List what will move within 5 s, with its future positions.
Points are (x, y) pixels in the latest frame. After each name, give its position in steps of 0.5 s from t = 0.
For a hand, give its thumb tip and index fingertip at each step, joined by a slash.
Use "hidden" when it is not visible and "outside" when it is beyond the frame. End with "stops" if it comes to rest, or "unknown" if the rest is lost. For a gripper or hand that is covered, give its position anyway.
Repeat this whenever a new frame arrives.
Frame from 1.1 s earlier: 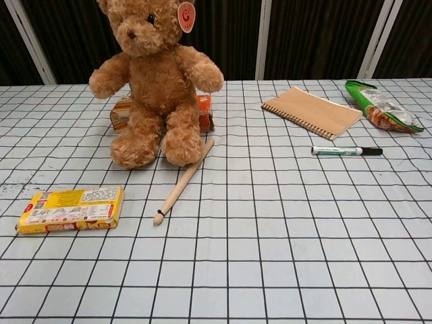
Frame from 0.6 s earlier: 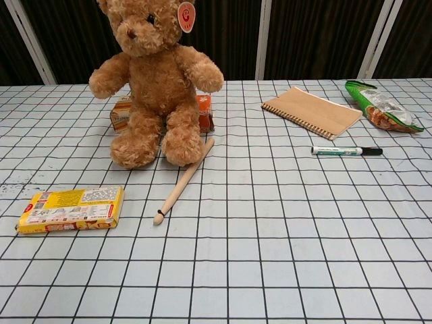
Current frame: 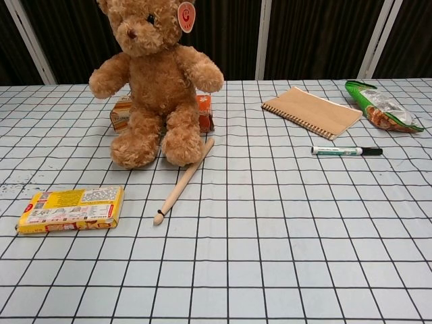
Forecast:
robot hand with orange fingertips: outside (38, 105)/(41, 76) (89, 84)/(86, 69) (114, 76)/(107, 64) (120, 76)/(111, 66) (115, 76)/(108, 67) (118, 79)/(111, 71) (120, 85)/(113, 76) (119, 89)/(111, 80) (122, 82)/(113, 72) (126, 77)/(117, 66)

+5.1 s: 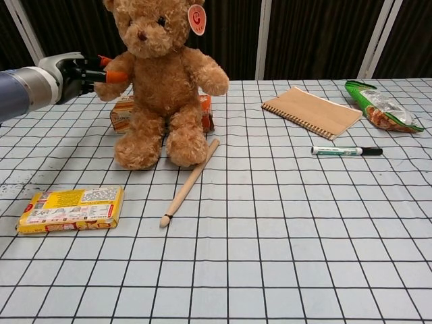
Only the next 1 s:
robot hand with orange fingertips: (127, 77)/(118, 65) (95, 63)/(99, 50) outside

